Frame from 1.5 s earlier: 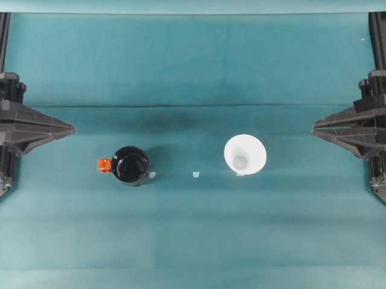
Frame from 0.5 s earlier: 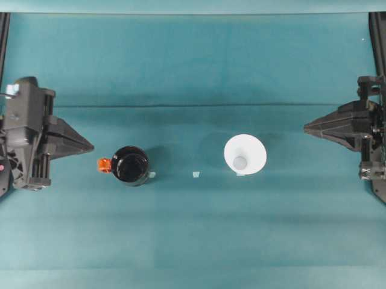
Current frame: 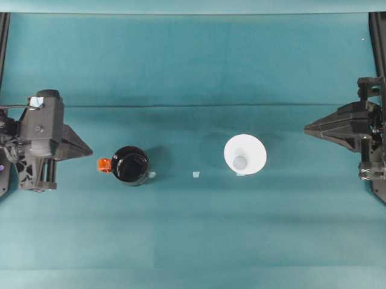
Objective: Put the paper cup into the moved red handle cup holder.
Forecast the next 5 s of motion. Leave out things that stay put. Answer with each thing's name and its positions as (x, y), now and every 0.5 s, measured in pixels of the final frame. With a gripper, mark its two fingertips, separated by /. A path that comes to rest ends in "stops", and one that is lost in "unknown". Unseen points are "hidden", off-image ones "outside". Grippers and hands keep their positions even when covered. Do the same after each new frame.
black cup holder with red handle: (127, 166) (127, 166) (127, 166) (127, 166) (127, 166) (132, 161) (138, 156) (148, 150) (176, 146) (193, 153) (194, 160)
robot's left gripper: (96, 152)/(96, 153) (100, 149)/(100, 157) (100, 136)/(98, 175) (111, 144)/(109, 181) (114, 148)/(112, 184) (116, 151)/(115, 181) (115, 161)/(115, 171) (129, 144)/(129, 155) (161, 141)/(161, 153) (179, 149)/(179, 160) (179, 161)/(179, 171)

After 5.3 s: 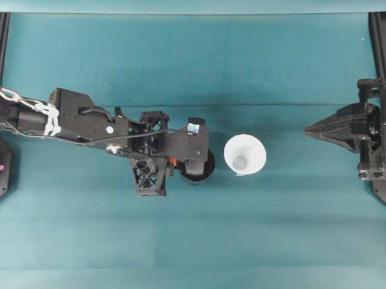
white paper cup: (245, 155) (245, 155) (245, 155) (245, 155) (245, 155) (245, 155) (245, 155) (245, 155) (245, 154) (249, 137) (252, 120)
robot's left gripper: (180, 161)/(179, 172) (181, 162)/(180, 172) (181, 157)/(179, 177) (183, 145)/(181, 181) (133, 131)/(129, 172) (120, 132)/(116, 172) (115, 134)/(112, 173) stops
robot's right gripper: (309, 131)/(309, 131) (309, 131)/(309, 131) (309, 130)/(309, 130) (310, 133)/(310, 133) (311, 126)/(311, 126) (296, 126)/(305, 104) (267, 138)/(287, 104) (245, 151)/(264, 119) (245, 155)/(261, 128) (249, 143)/(249, 143) (258, 117)/(258, 117)

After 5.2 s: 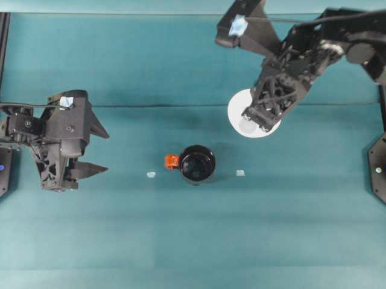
white paper cup: (254, 113) (227, 133) (200, 153) (195, 159) (196, 161) stops
robot's right gripper: (257, 102)/(257, 101) (220, 113)/(220, 112) (197, 141)/(197, 140) (197, 149)/(197, 149) (199, 149)/(199, 148) (197, 162)/(209, 134) (191, 150)/(206, 119) (202, 139)/(217, 106) (212, 138)/(224, 104) stops

